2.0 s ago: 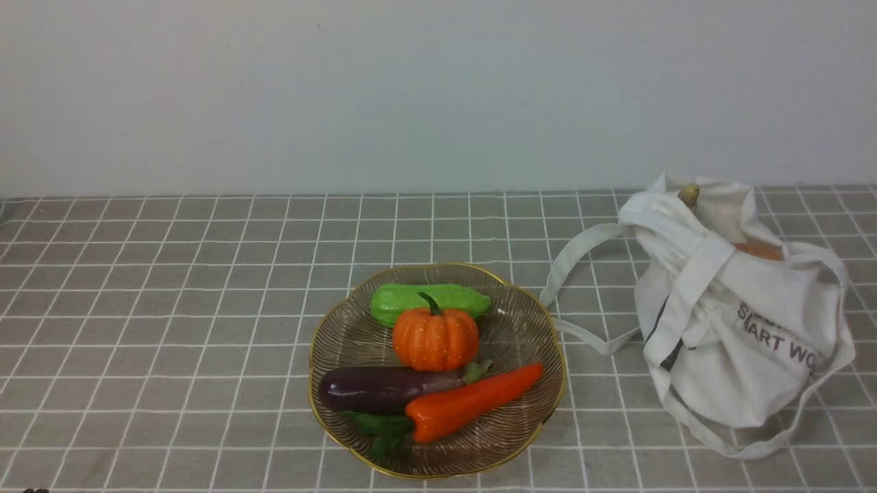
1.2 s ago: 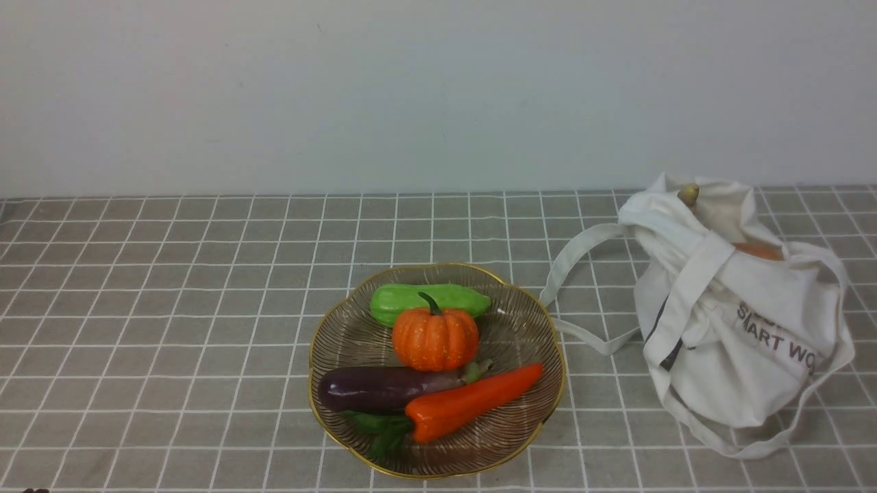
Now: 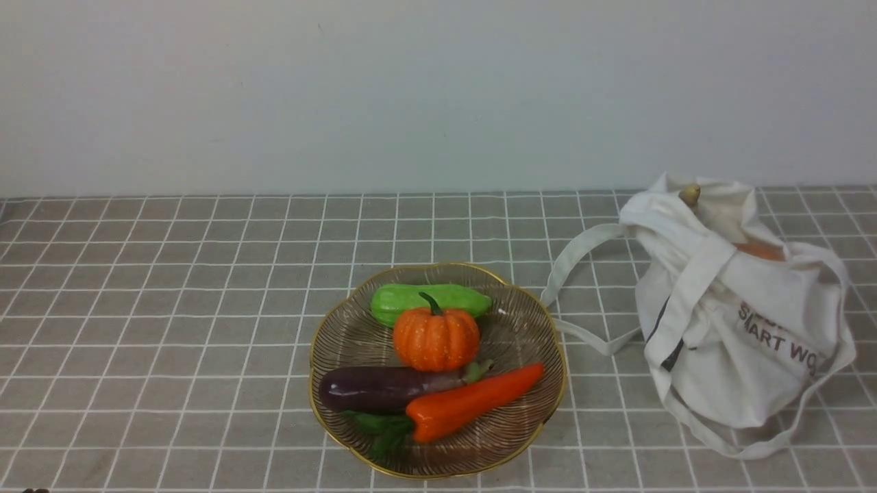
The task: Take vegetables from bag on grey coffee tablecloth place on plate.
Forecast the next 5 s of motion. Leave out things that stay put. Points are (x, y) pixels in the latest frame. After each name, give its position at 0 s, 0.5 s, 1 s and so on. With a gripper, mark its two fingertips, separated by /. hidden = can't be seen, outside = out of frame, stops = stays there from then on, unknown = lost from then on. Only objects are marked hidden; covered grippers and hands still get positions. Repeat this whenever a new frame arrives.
dark purple eggplant: (703, 266) (703, 266) (703, 266) (693, 267) (686, 266) (704, 261) (722, 255) (733, 261) (733, 274) (739, 267) (747, 263)
white cloth tote bag: (734, 312) (734, 312) (734, 312) (729, 312) (726, 314) (740, 320) (754, 325) (765, 333) (766, 342) (764, 337) (764, 331)
orange-brown vegetable: (756, 262) (756, 262) (756, 262) (747, 258) (743, 256) (771, 265) (799, 274) (821, 282) (825, 292) (812, 285) (815, 283)
robot's right gripper: outside outside (762, 181)/(765, 180) (672, 224)/(717, 214) (641, 228)/(683, 219) (690, 210)/(713, 203) (740, 186)/(766, 177) (741, 249)/(767, 243) (733, 267)/(761, 260) (718, 243)/(772, 231) (736, 224)/(793, 213)

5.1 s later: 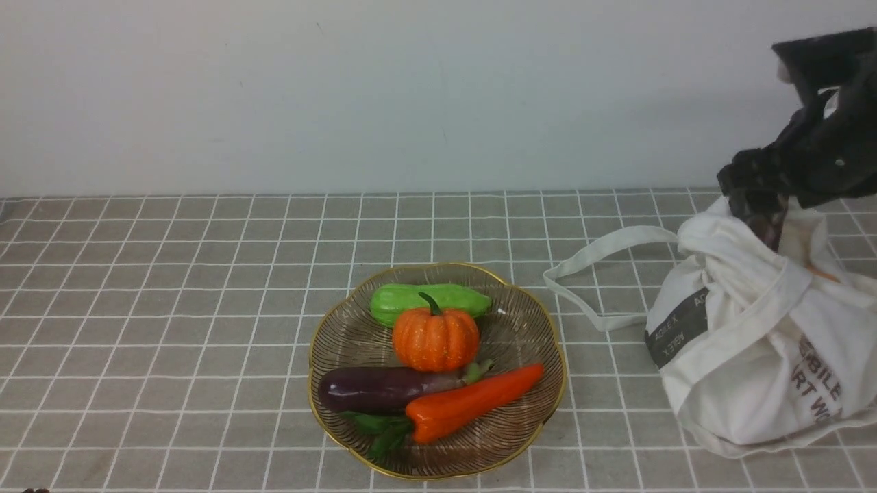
dark purple eggplant: (748, 263) (751, 266) hidden (850, 120) (720, 176) (503, 268) (500, 323) (505, 349) (518, 360) stops
orange-brown vegetable: (817, 283) hidden (833, 279) (834, 279) (835, 278) (835, 278) hidden hidden hidden hidden hidden
robot's right gripper: (741, 206)/(798, 196) (787, 195)/(846, 194) (743, 235)/(778, 236) (828, 117)/(865, 115) (710, 1)/(741, 4) (483, 220)/(508, 218) (480, 284)/(505, 283) (485, 291)/(519, 291) (489, 227)/(526, 225) outside outside

